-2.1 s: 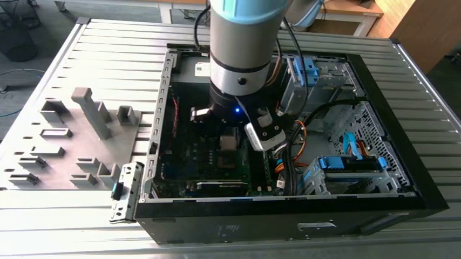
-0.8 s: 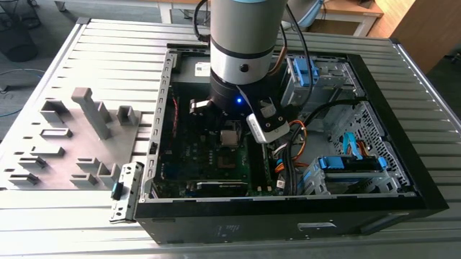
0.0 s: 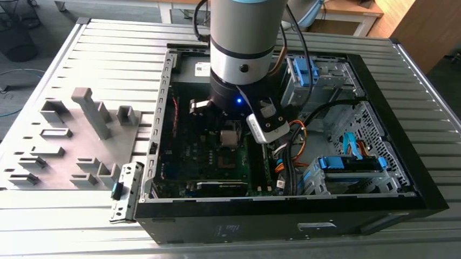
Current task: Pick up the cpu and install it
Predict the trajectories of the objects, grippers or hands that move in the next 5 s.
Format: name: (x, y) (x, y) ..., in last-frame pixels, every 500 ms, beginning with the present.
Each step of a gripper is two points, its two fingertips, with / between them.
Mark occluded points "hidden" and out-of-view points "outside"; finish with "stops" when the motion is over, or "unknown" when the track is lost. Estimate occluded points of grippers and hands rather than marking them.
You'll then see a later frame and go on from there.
square silver CPU: (229, 137) (229, 141) (228, 144) (228, 147) (227, 150) (227, 152) (227, 154) (226, 155) stops
gripper: (242, 140)/(223, 140) (242, 143)/(223, 143) (242, 146)/(223, 147) (241, 149)/(222, 150) (241, 152)/(222, 152) (240, 154)/(222, 155) (240, 156)/(222, 157) (240, 156)/(222, 157) (239, 158)/(222, 159) stops

